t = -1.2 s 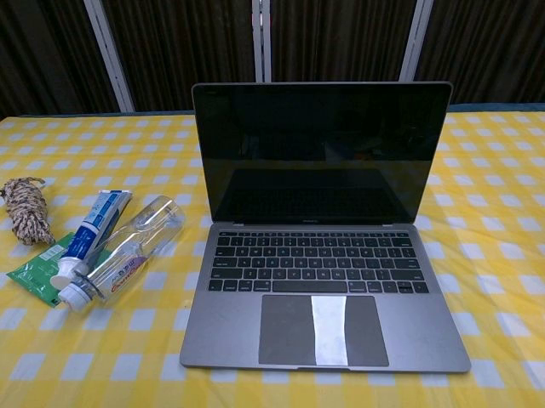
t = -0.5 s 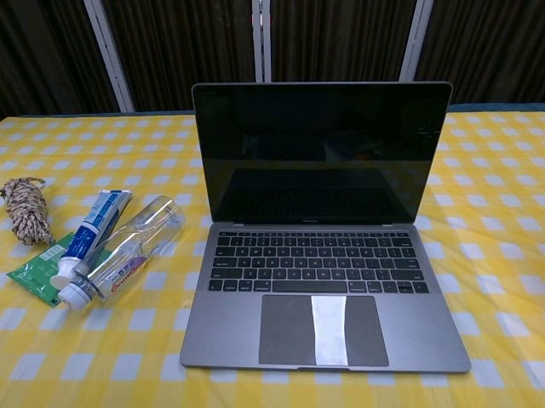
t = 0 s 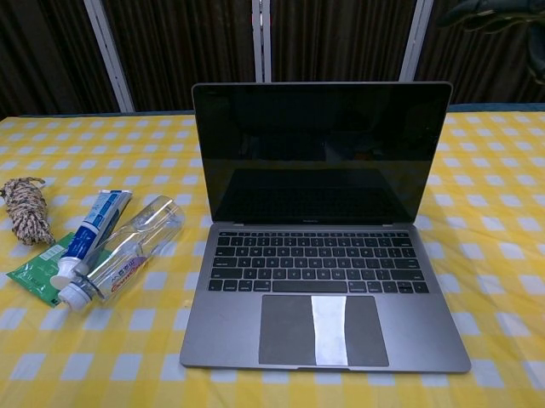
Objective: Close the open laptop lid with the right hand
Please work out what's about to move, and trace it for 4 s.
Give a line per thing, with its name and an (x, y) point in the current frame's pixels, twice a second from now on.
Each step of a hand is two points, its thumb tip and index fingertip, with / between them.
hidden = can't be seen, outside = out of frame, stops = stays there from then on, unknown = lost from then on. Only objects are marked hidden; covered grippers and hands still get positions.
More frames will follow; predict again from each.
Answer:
gray laptop: (322, 227) (322, 227) (322, 228) (323, 244) (324, 286) (323, 298) stops
right robot hand: (535, 24)/(438, 24) (433, 36)/(362, 48) (396, 46)/(336, 74) (396, 74)/(330, 112) (398, 152)/(320, 190) (400, 252)/(318, 275) (424, 315)/(346, 326) (427, 303)/(346, 310) (521, 117)/(455, 113)

